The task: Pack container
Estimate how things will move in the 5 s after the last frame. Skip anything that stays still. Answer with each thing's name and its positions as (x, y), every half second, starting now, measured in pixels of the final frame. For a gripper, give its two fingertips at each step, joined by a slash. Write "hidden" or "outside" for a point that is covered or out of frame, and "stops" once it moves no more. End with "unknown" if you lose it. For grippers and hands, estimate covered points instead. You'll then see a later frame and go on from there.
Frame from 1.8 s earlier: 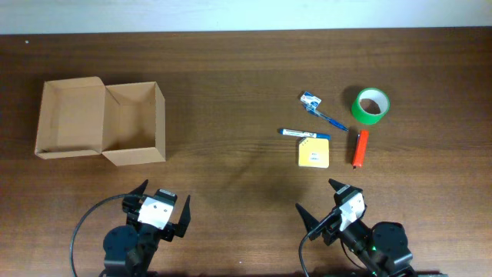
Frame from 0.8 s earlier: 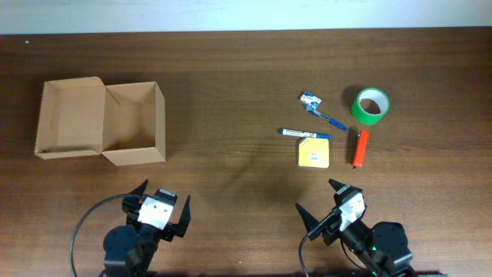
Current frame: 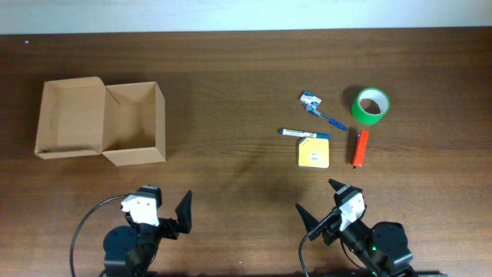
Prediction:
open cardboard box: (101, 121) (101, 121) (101, 121) (101, 121) (101, 121) (97, 122) (120, 110) (183, 76) (207, 82) (219, 92) (226, 107)
robot's left gripper: (152, 188)/(189, 193) (154, 188)/(187, 187) (108, 170)/(150, 157) (112, 121)/(155, 112) (131, 124)/(169, 120) (148, 129)/(160, 128) (165, 123)/(165, 123) (223, 118)/(223, 118) (233, 146)/(233, 146) (221, 150)/(221, 150) (220, 158)/(220, 158)

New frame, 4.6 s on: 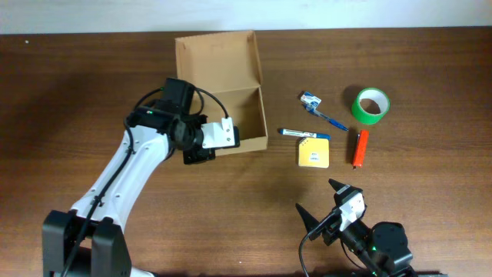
open cardboard box: (221, 94) (227, 110) (229, 123) stops
robot's left gripper: (220, 148)/(220, 148) (220, 159)/(220, 159) (218, 145)/(219, 182) (214, 137)/(222, 180) (167, 163)/(201, 203) (157, 199)/(195, 229) (158, 206)/(196, 235) stops
robot's right gripper: (298, 206)/(329, 182) (298, 206)/(329, 182) (298, 206)/(329, 182) (298, 206)/(329, 182) (298, 206)/(329, 182) (298, 206)/(329, 182) (298, 206)/(329, 182) (298, 205)/(328, 184) (300, 199)/(328, 184) (322, 169)/(358, 168) (337, 122)/(374, 129)

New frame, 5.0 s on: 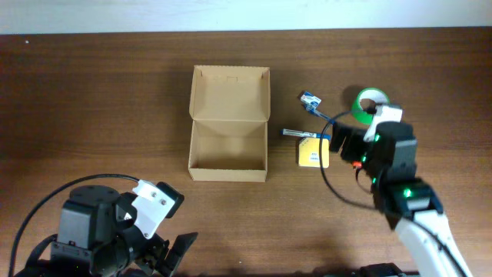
green tape roll: (371, 106) (371, 106) (371, 106) (370, 106) (369, 107) (369, 103) (373, 88) (329, 84) (268, 99) (234, 130) (221, 147)
robot's right gripper: (337, 122)/(374, 129) (348, 107)/(384, 115) (350, 84)/(385, 91) (345, 91)/(374, 96) (342, 105)/(362, 108) (352, 108)/(355, 108) (359, 87)/(360, 87) (313, 64)/(313, 64) (247, 101)/(247, 101) (215, 131)/(215, 131) (207, 149)/(207, 149)

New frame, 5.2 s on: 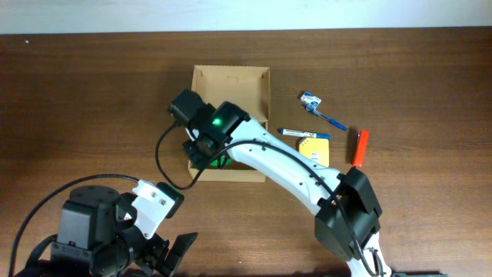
robot's right gripper: (202, 154)/(202, 154) (195, 159)/(200, 156) (193, 160)/(202, 154) (236, 125)/(246, 120) (301, 102)/(319, 101) (306, 131)/(330, 134) (301, 139)/(333, 153) (307, 145)/(325, 174) (308, 141)/(318, 172) stops

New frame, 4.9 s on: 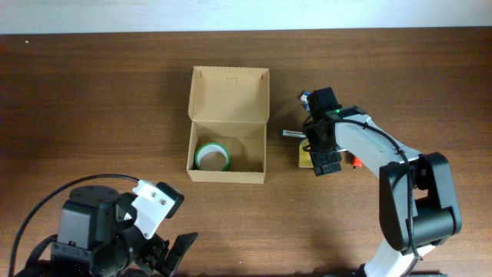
yellow sticky note pad: (314, 153) (314, 155) (314, 155) (308, 141) (303, 127) (274, 137) (228, 141) (215, 137) stops
robot's right gripper: (310, 139)/(320, 170) (310, 141)/(320, 172) (311, 145)/(319, 168) (305, 149)/(313, 171) (302, 114)/(314, 136) (270, 124)/(287, 139) (241, 133)/(261, 140) (239, 139)/(257, 143) (236, 138)/(258, 139) (227, 143)/(259, 125) (225, 152)/(243, 119)

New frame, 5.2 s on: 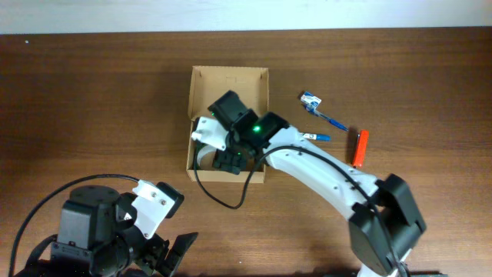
yellow sticky note pad: hidden hidden hidden hidden (240, 146) (248, 151) (246, 158) (247, 161) (249, 161) stops
robot's right gripper: (219, 163)/(227, 133) (215, 153)/(220, 133) (216, 138)/(216, 138) (222, 139)/(222, 139) (243, 147)/(243, 147) (253, 147)/(253, 147) (251, 155)/(251, 155) (250, 161)/(250, 161) (252, 165)/(252, 164) (250, 164)/(252, 146) (248, 151)/(252, 134)

